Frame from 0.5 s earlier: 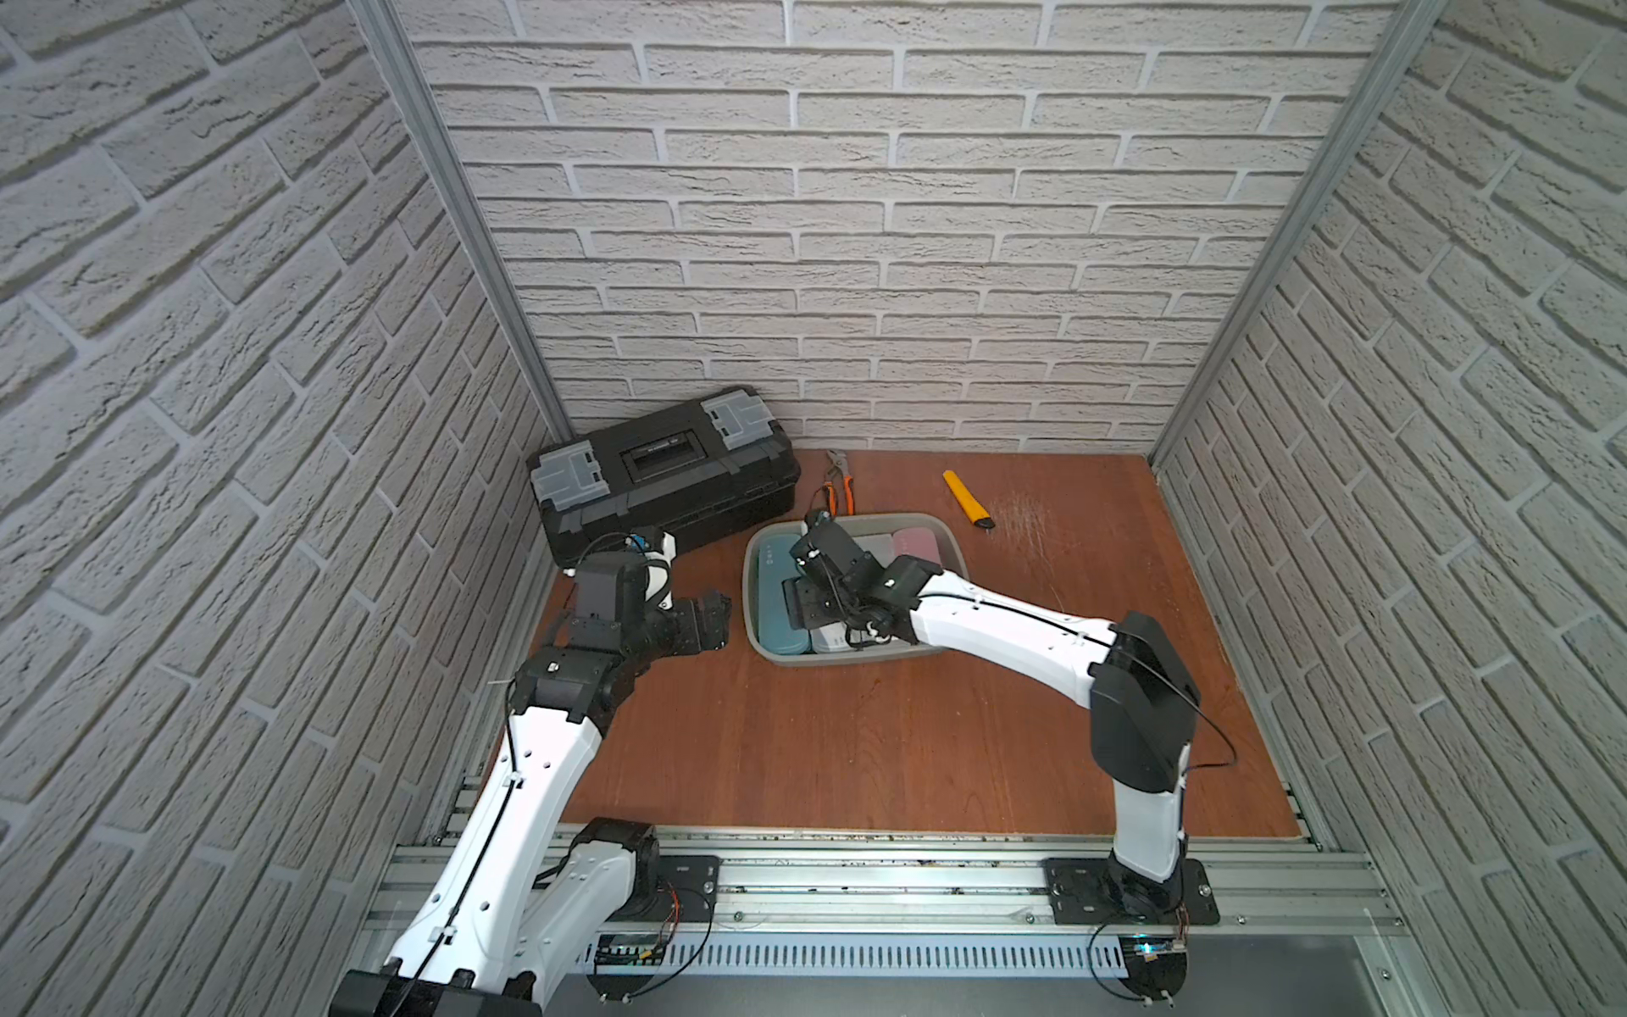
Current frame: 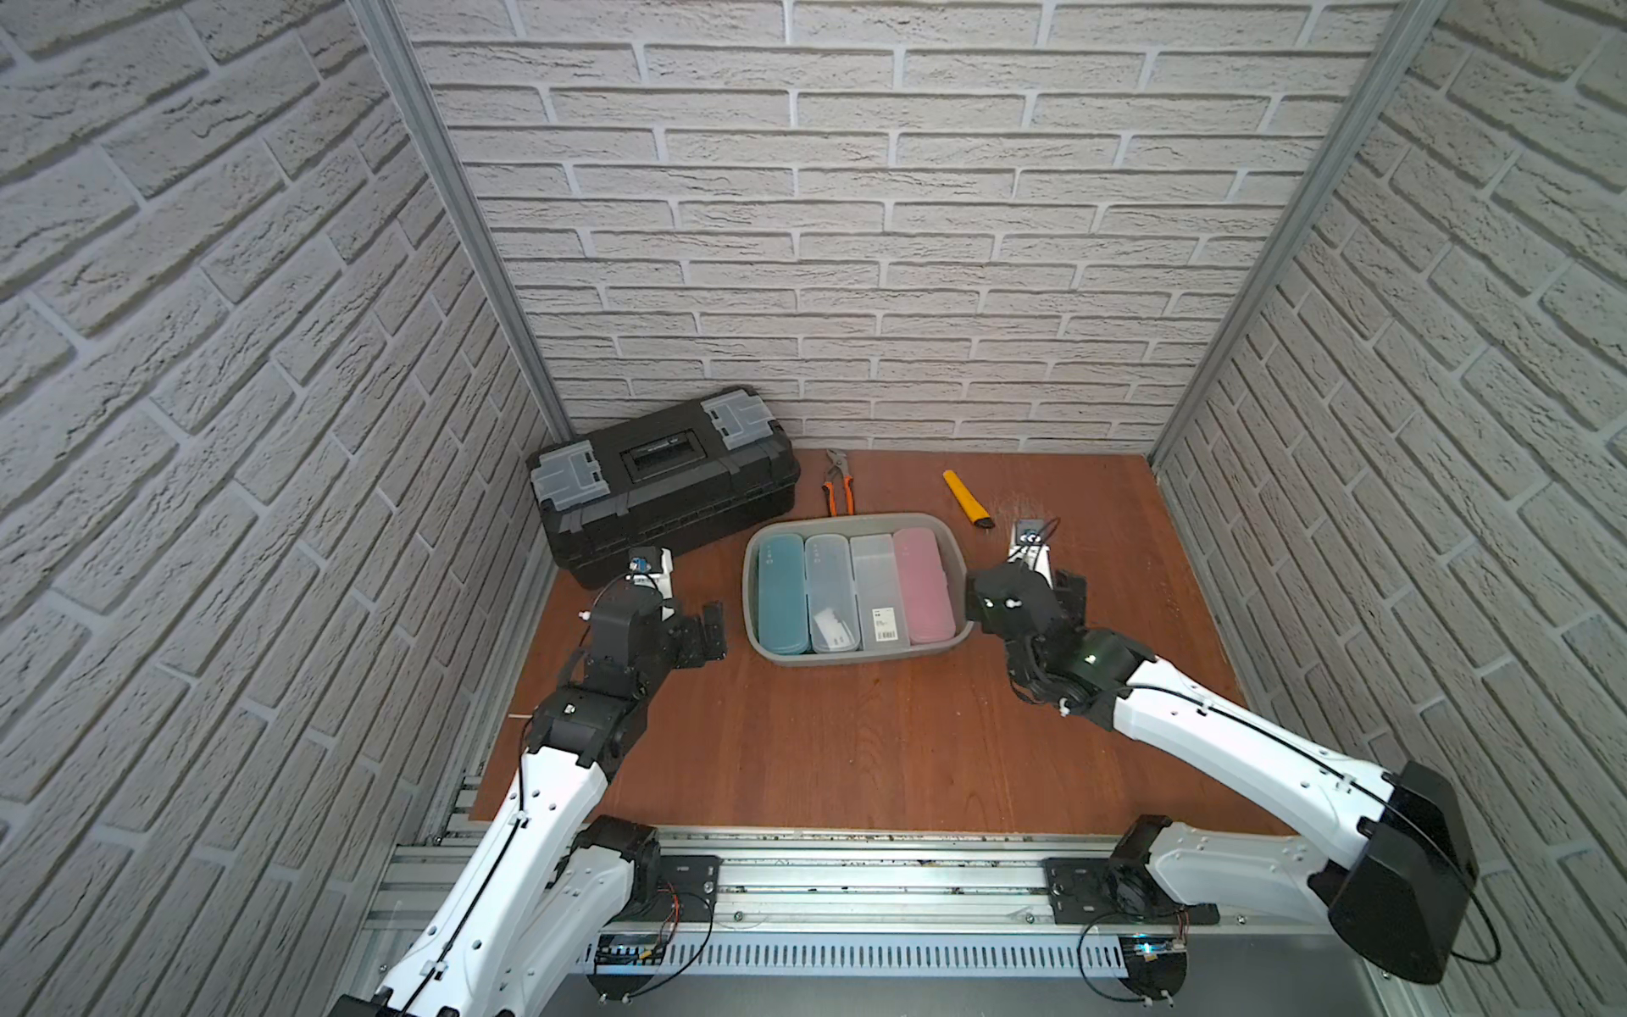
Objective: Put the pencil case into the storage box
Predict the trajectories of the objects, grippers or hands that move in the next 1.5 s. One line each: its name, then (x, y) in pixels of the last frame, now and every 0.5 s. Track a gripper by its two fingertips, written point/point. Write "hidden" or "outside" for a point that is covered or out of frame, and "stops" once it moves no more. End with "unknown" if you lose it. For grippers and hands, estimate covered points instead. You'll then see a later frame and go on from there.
robot's left gripper: (652, 610)/(720, 606) (615, 603)/(681, 602) (624, 598)/(685, 601) (622, 587)/(683, 590)
robot's right gripper: (978, 572)/(1045, 574) (1058, 605)/(1123, 610) (1044, 592)/(1105, 596) (1047, 570)/(1107, 574)

